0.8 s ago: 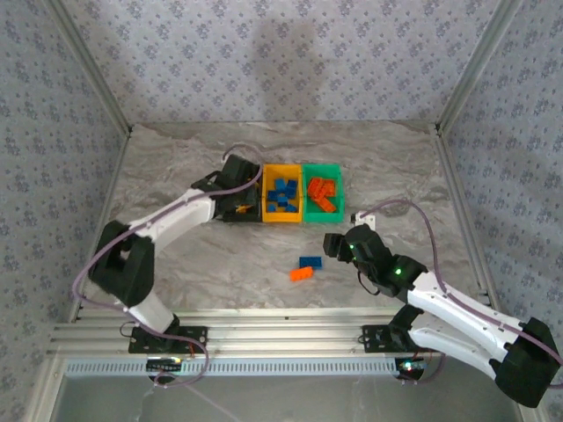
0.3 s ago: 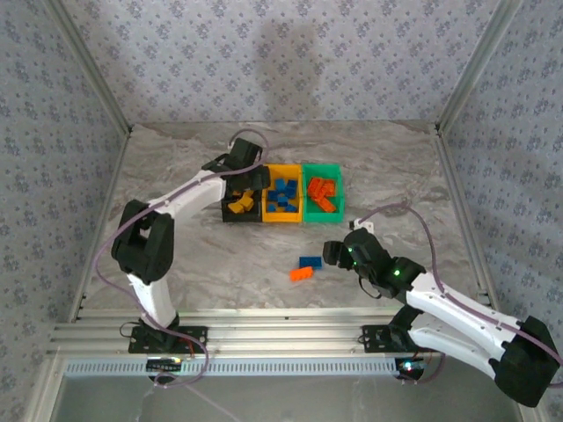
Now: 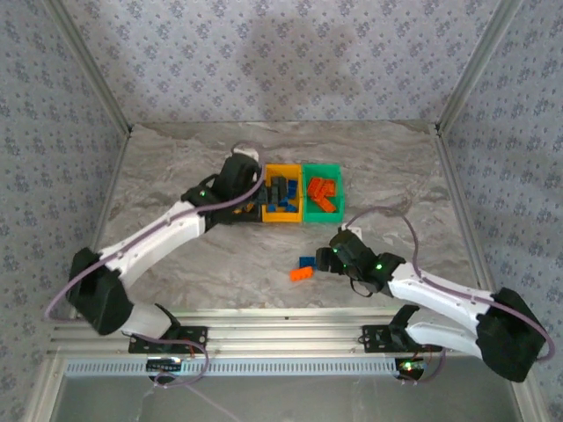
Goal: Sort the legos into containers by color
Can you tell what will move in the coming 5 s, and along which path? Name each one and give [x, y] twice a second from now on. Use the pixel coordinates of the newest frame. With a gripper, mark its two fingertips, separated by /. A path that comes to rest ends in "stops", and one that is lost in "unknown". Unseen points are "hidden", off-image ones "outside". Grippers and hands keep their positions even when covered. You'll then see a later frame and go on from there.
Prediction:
blue lego brick: [311, 262] hidden hidden hidden [281, 198] stops
orange lego brick: [301, 273] [301, 273] [301, 273] [301, 273] [301, 273] [301, 273] [301, 273] hidden hidden hidden [320, 205]
robot's left gripper: [249, 183]/[280, 183] [219, 247]/[250, 247] [211, 249]/[242, 247] [208, 252]/[239, 250] [201, 255]/[232, 252] [197, 256]/[228, 252] stops
robot's right gripper: [322, 256]/[347, 257] [297, 258]/[327, 258] [302, 258]/[320, 258] [290, 219]/[308, 219] [270, 187]/[294, 186] [273, 210]/[303, 206] [286, 272]/[316, 264] [289, 275]/[314, 269] [291, 268]/[309, 264] [312, 197]/[331, 199] [312, 187]/[337, 190]

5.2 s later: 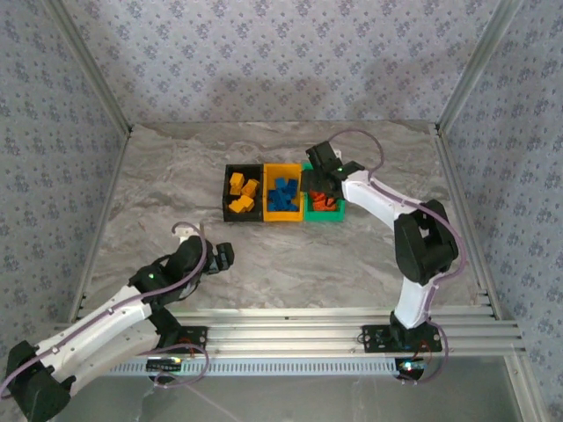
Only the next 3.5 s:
robot's left gripper: [195, 254]/[226, 247] [185, 217]/[219, 212] [144, 202]/[174, 194] [156, 202]/[187, 200] stops
robot's right gripper: [309, 183]/[337, 186] [328, 179]/[360, 185] [347, 190]/[378, 200] [361, 194]/[392, 201] [377, 193]/[411, 199] [388, 198]/[420, 204] [379, 202]/[410, 205] [378, 200]/[408, 203]

